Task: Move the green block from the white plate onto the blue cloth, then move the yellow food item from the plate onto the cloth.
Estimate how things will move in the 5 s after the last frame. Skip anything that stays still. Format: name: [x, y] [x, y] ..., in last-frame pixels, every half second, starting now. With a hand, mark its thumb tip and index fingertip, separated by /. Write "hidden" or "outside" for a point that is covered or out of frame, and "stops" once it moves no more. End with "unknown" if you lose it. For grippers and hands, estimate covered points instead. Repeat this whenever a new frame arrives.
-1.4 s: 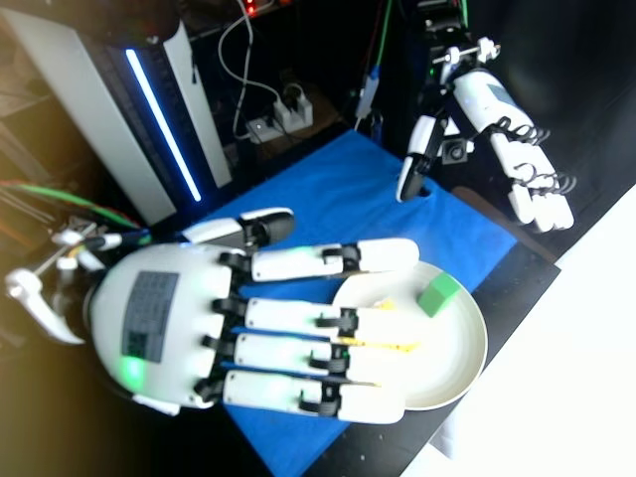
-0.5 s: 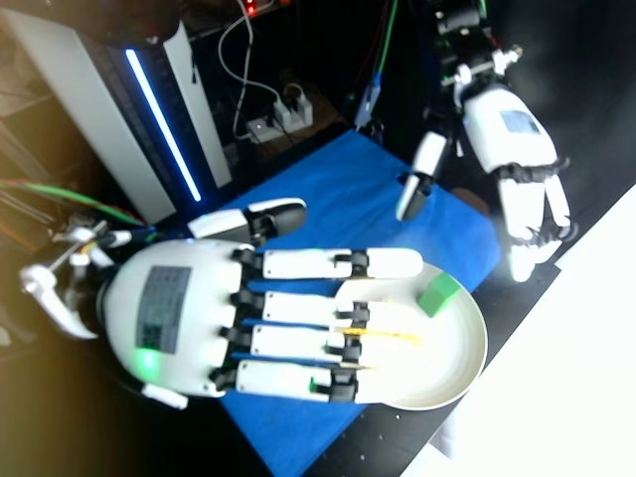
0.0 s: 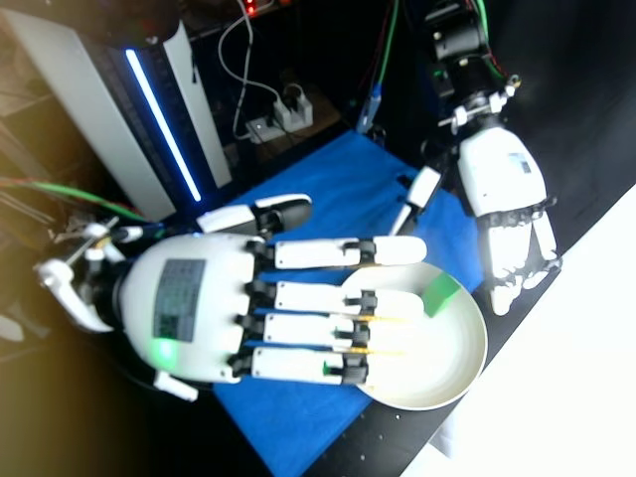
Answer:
green block: [438, 295] [438, 295] [438, 295] [438, 295] [438, 295] [438, 295] [440, 295] [441, 291] [435, 276] [420, 244] [405, 213]
left robot hand: [308, 207]/[423, 249] [308, 202]/[424, 247] [308, 198]/[425, 244] [309, 193]/[426, 237] [311, 192]/[428, 235] [313, 191]/[431, 229] [313, 193]/[432, 229] [315, 192]/[434, 225] [317, 191]/[434, 224] [317, 196]/[428, 231] [317, 202]/[422, 238]
right robot hand: [395, 241]/[500, 312] [397, 249]/[488, 317] [399, 256]/[476, 323] [402, 262]/[471, 326] [405, 266]/[460, 328] [412, 267]/[457, 325] [421, 270]/[452, 320] [426, 269]/[450, 312] [419, 257]/[442, 294] [404, 233]/[429, 261] [389, 209]/[416, 228]

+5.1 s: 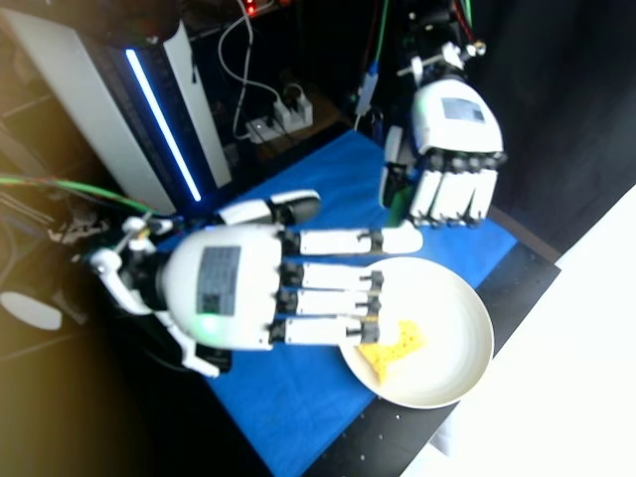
green block: [401, 207] [393, 207] [386, 207] [376, 206] [369, 209] [362, 214] stops
left robot hand: [317, 203]/[420, 240] [317, 209]/[418, 244] [318, 215]/[415, 248] [316, 210]/[416, 242] [314, 212]/[416, 251] [311, 216]/[414, 263] [353, 231]/[490, 282] [366, 288]/[484, 340] [371, 302]/[479, 348] [376, 299]/[478, 336] [378, 304]/[463, 339]
right robot hand: [386, 204]/[413, 222] [373, 200]/[394, 219] [361, 197]/[374, 217] [358, 198]/[372, 219] [346, 189]/[374, 228] [331, 177]/[378, 238] [356, 171]/[437, 223] [376, 184]/[472, 241] [374, 187]/[472, 244] [373, 189]/[462, 241] [372, 188]/[461, 241]

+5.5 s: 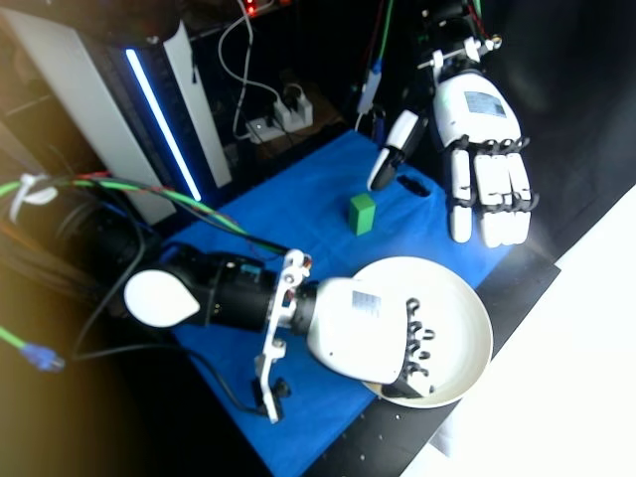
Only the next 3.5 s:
yellow food item: hidden hidden hidden [319, 274] [303, 268] [297, 270] stops
left robot hand: [378, 312]/[417, 335] [377, 310]/[411, 331] [351, 280]/[391, 300] [326, 250]/[370, 270] [302, 239]/[338, 253] [294, 232]/[341, 239] [273, 204]/[353, 197] [250, 180]/[353, 161]
right robot hand: [372, 188]/[461, 240] [376, 188]/[468, 238] [385, 189]/[479, 237] [394, 190]/[491, 236] [395, 185]/[498, 232] [395, 183]/[500, 231] [379, 166]/[481, 209] [361, 149]/[463, 187]

